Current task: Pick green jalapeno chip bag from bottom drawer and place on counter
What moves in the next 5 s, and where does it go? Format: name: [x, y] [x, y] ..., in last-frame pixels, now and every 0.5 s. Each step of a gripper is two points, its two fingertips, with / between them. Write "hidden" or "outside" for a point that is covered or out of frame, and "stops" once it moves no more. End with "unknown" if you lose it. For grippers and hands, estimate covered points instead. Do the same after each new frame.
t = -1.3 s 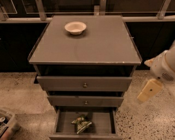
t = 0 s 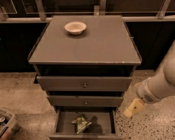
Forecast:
robot gripper: [124, 116]/[135, 86] [116, 125]/[131, 97] [111, 125]/[127, 100] [107, 128]/[126, 105] [104, 132]/[124, 110] [98, 131]/[119, 110] [96, 131]/[115, 111] [92, 132]/[111, 112] [88, 132]/[107, 113] [84, 133]/[103, 115] [80, 133]/[99, 117]

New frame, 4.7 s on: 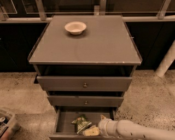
green jalapeno chip bag: [81, 124] [81, 124] [81, 124] [81, 124] [81, 123] [81, 123] [81, 123] [81, 122] [81, 122] stops
robot gripper: [83, 133]/[101, 115] [79, 133]/[98, 117] [78, 132]/[97, 118] [77, 132]/[96, 118] [75, 131]/[93, 118] [74, 131]/[91, 118] [73, 131]/[90, 119] [73, 132]/[90, 120] [72, 132]/[90, 121] [73, 132]/[90, 121] [75, 130]/[88, 122]

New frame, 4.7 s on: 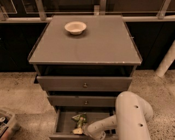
green jalapeno chip bag: [81, 121] [80, 120] [80, 120] [82, 119] [83, 119] [83, 121] [83, 123] [83, 125] [83, 127] [83, 125] [84, 121]
robot gripper: [73, 132]/[90, 121] [76, 129]/[87, 123] [78, 128]/[85, 124] [79, 127]/[84, 124] [81, 126]/[83, 124] [82, 127]/[84, 125] [84, 129]/[86, 126] [86, 130]/[88, 127] [86, 131]/[88, 129] [86, 129]/[88, 126] [88, 125]/[90, 122]

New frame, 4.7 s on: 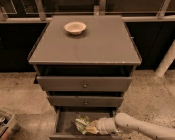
green jalapeno chip bag: [83, 124] [85, 119] [87, 115] [87, 114] [90, 108] [95, 98] [98, 90] [98, 82] [92, 69] [91, 52] [89, 45]
robot gripper: [86, 128]/[88, 126] [88, 124]/[91, 121] [91, 120]/[95, 116] [92, 119]/[95, 115] [95, 114]/[98, 110] [100, 105]/[105, 100] [104, 97]/[109, 92] [103, 89]/[108, 83] [99, 76]/[104, 70] [97, 57]/[103, 51] [95, 50]/[100, 44]

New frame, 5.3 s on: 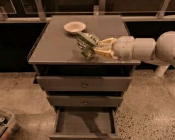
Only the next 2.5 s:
green jalapeno chip bag: [87, 45] [83, 47] [81, 45] [81, 45] [80, 48] [80, 50]
robot gripper: [93, 48]/[97, 43] [89, 51]/[93, 47] [86, 49]/[90, 45] [86, 49]/[90, 45] [84, 52]/[89, 43] [83, 56]/[88, 41]

